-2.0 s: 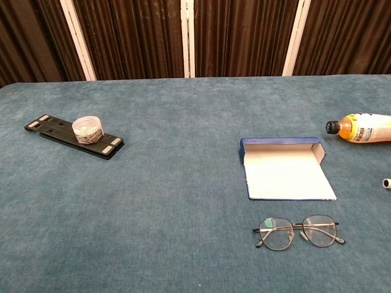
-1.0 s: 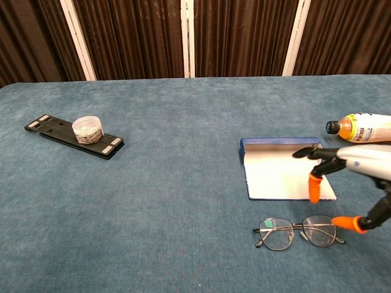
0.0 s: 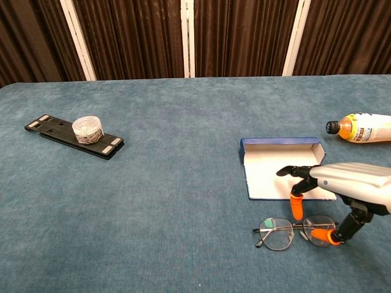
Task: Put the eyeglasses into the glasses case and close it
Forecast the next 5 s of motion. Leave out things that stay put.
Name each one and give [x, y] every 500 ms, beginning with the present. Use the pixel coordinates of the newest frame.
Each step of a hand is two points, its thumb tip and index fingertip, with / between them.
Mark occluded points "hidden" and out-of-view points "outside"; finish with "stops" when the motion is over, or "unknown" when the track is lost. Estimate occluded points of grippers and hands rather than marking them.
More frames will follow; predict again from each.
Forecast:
wire-framed eyeglasses: [299, 232] [299, 232] [298, 230] [294, 214] [288, 179] [282, 159] [279, 159] [279, 159] [280, 159] [285, 156] [287, 153]
five-fingered robot hand: [312, 233]/[298, 219] [307, 233]/[300, 223] [304, 225]/[300, 221] [301, 207]/[297, 206] [292, 173]/[289, 173] [285, 156]/[281, 140] [284, 158]/[273, 109] [280, 172]/[261, 111] [262, 170]/[245, 113] [259, 161]/[248, 108] [267, 155]/[254, 102]

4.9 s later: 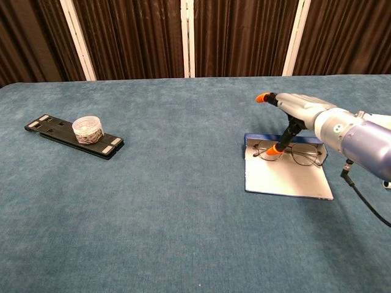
wire-framed eyeglasses: [287, 153] [287, 153] [287, 153] [287, 153] [287, 152] [286, 151] [283, 148] [282, 146] [289, 156] [314, 184] hidden
blue glasses case: [287, 166] [287, 166] [287, 166] [287, 166] [287, 165] [286, 161] [283, 153] [281, 150] [289, 155] [315, 181] [318, 191]
five-fingered robot hand: [267, 153]/[257, 100] [265, 163]/[246, 110] [285, 190]/[261, 154] [285, 196]/[265, 165] [285, 199]/[267, 172] [284, 192]/[271, 174] [284, 176]/[273, 168] [284, 161]/[278, 157] [301, 156]/[294, 151] [326, 171]/[316, 167] [323, 180]/[304, 173]

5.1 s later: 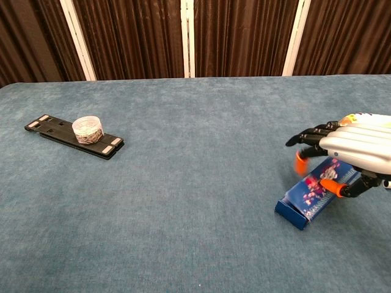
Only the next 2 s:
five-fingered robot hand: [321, 182]/[300, 174] [334, 181]/[284, 114] [343, 217]/[279, 163] [330, 211]/[296, 190] [336, 218]/[276, 172]

